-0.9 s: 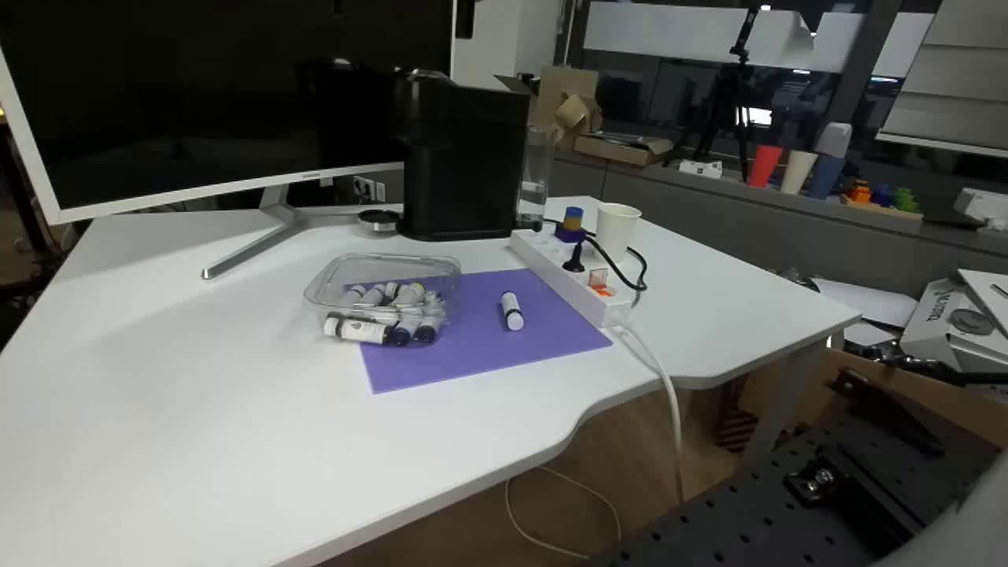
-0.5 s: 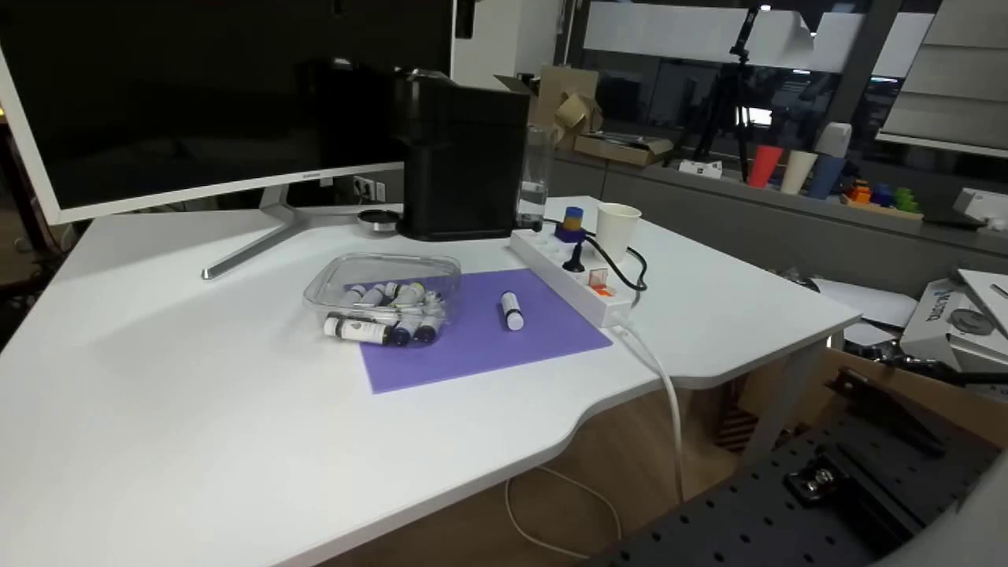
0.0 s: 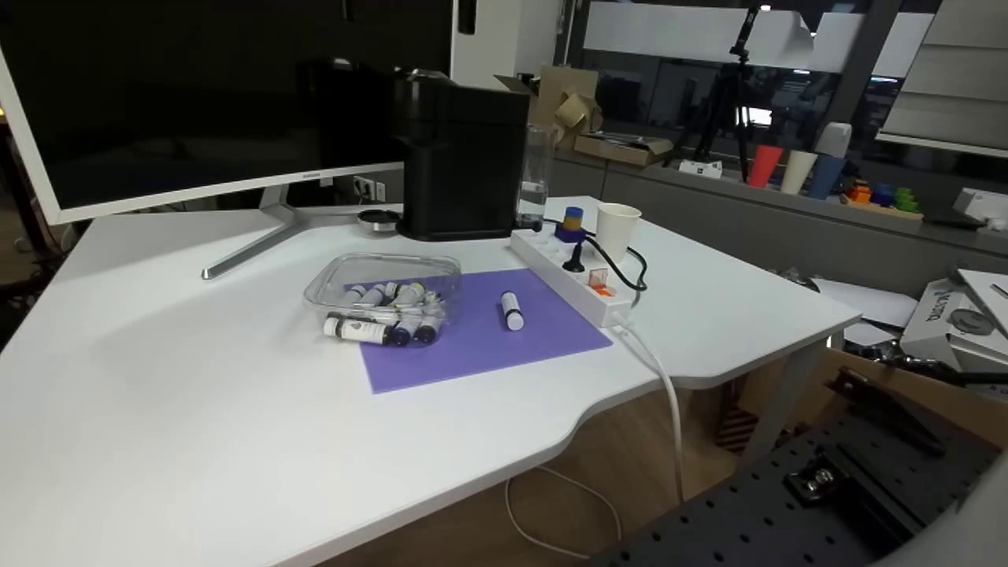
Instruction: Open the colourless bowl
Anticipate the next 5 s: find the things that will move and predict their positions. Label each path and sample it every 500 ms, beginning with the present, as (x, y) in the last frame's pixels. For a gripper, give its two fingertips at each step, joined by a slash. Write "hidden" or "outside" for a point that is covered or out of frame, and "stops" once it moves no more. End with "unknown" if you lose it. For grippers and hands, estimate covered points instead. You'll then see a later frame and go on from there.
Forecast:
gripper: (461, 31)/(354, 20) (495, 66)/(423, 98) (493, 178)/(436, 218) (488, 219)/(437, 262) (456, 234)/(424, 282) (456, 237)/(448, 290) (451, 242)/(446, 298) (456, 246)/(453, 305) (466, 258)/(463, 318) (464, 262)/(460, 322) (459, 258)/(454, 318)

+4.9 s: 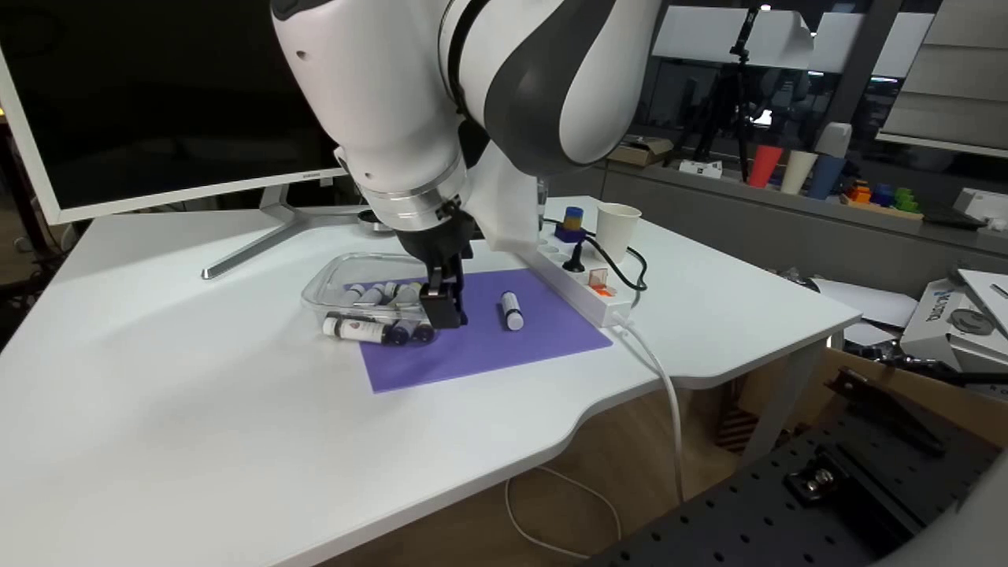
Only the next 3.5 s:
clear plastic lid: (381, 280) (375, 278) (370, 275) (372, 270) (371, 254) (379, 230) (395, 206) (412, 214)
gripper: (460, 258)/(455, 319) (452, 256)/(444, 316) (448, 245)/(437, 304) (445, 235)/(433, 294) (437, 221)/(414, 277) (432, 189)/(393, 237) (459, 154)/(419, 198) (481, 113)/(438, 154)

